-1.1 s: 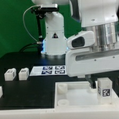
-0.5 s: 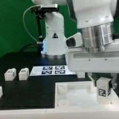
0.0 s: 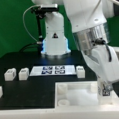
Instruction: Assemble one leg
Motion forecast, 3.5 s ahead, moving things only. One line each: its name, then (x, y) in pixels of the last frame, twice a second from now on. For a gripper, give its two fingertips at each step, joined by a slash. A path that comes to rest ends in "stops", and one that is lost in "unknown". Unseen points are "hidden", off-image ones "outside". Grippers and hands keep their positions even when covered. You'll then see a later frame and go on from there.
white square leg with markers: (105, 91) (105, 91) (105, 91) (105, 91) (104, 91) (99, 91) (96, 91) (94, 91)
white square tabletop: (84, 96) (84, 96) (84, 96) (84, 96) (83, 96) (80, 96) (77, 96) (75, 96)
robot gripper: (101, 84)/(107, 90) (99, 83)/(109, 92) (94, 85)/(114, 88) (90, 88)/(118, 85) (95, 88)/(112, 86) (91, 87)/(105, 88) (85, 86)/(103, 90) (82, 86)/(103, 91)

